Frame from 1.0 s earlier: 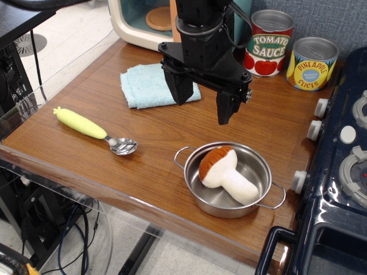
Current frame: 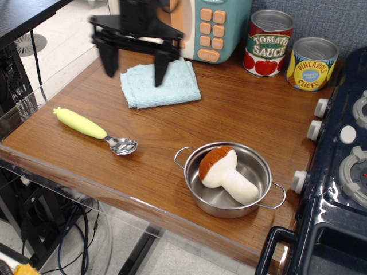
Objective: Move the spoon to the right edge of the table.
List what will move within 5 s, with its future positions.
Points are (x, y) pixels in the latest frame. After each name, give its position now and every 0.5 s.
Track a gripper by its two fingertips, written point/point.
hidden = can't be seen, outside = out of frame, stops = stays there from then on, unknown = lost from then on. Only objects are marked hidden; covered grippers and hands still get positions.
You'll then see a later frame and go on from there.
spoon with yellow-green handle: (95, 131) (95, 131) (95, 131) (95, 131) (96, 136) (88, 138) (77, 105) (132, 74) (209, 63) (266, 88) (280, 111)
black robot gripper: (111, 76)/(158, 85) (71, 89)/(118, 89) (38, 114)/(83, 104) (49, 126)/(91, 117) (66, 132)/(93, 126) (67, 131)/(91, 127) (59, 95)/(84, 93) (117, 60)/(142, 61) (194, 47)/(220, 48) (252, 69)/(277, 73) (267, 93)/(290, 96)

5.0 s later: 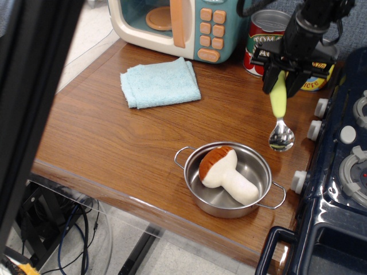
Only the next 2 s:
spoon with yellow-green handle: (280, 111) (270, 125) (273, 123) stops
black robot gripper: (267, 93)/(290, 96) (258, 109)/(280, 113) (253, 108)/(280, 113) (246, 101)/(282, 109) (247, 81)/(288, 88)

